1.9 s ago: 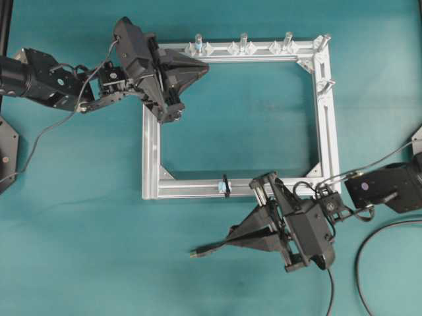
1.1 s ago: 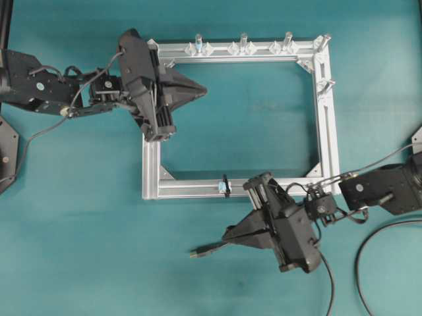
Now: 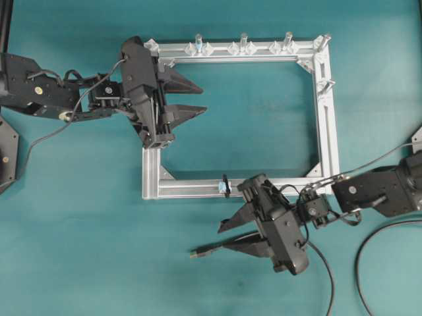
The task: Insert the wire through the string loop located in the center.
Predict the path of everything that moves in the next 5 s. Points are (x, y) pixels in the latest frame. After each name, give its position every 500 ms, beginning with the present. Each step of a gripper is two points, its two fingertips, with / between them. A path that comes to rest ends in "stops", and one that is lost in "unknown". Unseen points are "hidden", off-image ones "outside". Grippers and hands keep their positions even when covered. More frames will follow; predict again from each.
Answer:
black wire with USB plug: (315, 255) (315, 255) (315, 255) (315, 255) (315, 256) (322, 254) (330, 253) (335, 251) (344, 248) (349, 245) (348, 239)
robot's left gripper: (200, 87)/(205, 113) (199, 89)/(204, 114) (195, 91)/(200, 117) stops
robot's right gripper: (228, 255)/(219, 233) (225, 259)/(216, 239) (227, 259)/(219, 240) (223, 261)/(215, 241) (222, 254)/(219, 248) (229, 251)/(226, 245) (246, 245)/(243, 238) (249, 244)/(246, 237) (267, 236)/(264, 229) (280, 225)/(278, 218) (277, 213)/(275, 207)

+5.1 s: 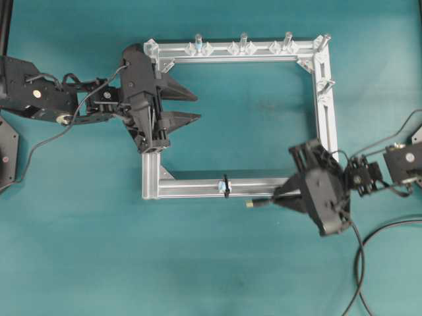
black wire with USB plug: (347, 238) (344, 233) (343, 233) (342, 233) (335, 232) (326, 230) stops
robot's left gripper: (195, 94)/(200, 120) (195, 94)/(200, 120) (195, 94)/(200, 120) (195, 94)/(200, 120) (195, 94)/(200, 120) (195, 94)/(200, 120) (195, 94)/(200, 120) (189, 101)/(194, 126) (178, 140)/(176, 168) (166, 164)/(162, 192) (198, 156)/(192, 197)
robot's right gripper: (275, 206)/(273, 199) (271, 190)/(270, 184) (271, 190)/(270, 184) (271, 190)/(270, 184) (254, 193)/(253, 187) (235, 189)/(234, 182) stops

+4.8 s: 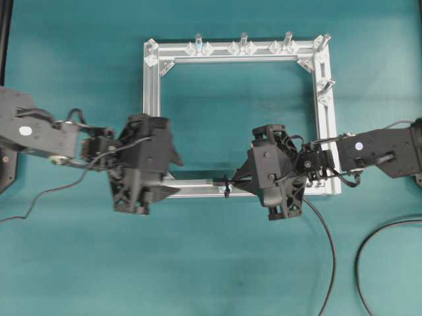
robot's left gripper: (183, 159)/(178, 196) (214, 156)/(207, 197) (217, 156)/(211, 198) (214, 158)/(207, 199) (222, 167)/(216, 205) (221, 179)/(219, 192) (221, 179)/(219, 192) (221, 179)/(219, 192) (220, 179)/(218, 192) (220, 177)/(218, 188) (217, 177)/(215, 187)
robot's right gripper: (233, 188)/(233, 181) (233, 188)/(233, 181) (233, 188)/(233, 181) (233, 188)/(232, 181) (233, 188)/(232, 181) (233, 188)/(233, 181) (234, 188)/(233, 181) (236, 188)/(235, 181) (238, 187)/(237, 181) (240, 198)/(237, 166) (245, 196)/(242, 163)

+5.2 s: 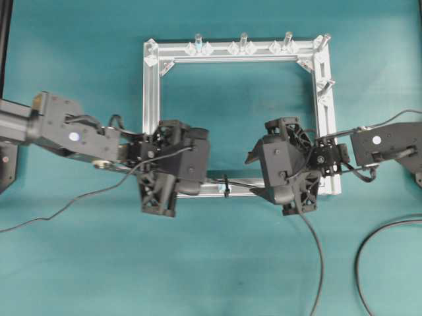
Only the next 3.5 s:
black wire with USB plug: (311, 229) (292, 229) (280, 228) (276, 228) (274, 228) stops
robot's left gripper: (203, 176)/(201, 185) (168, 178)/(166, 187) (146, 179)/(145, 188) (140, 179)/(138, 188) (132, 181)/(131, 190) (130, 182)/(128, 190) (130, 183)/(129, 192) (135, 171)/(130, 204)

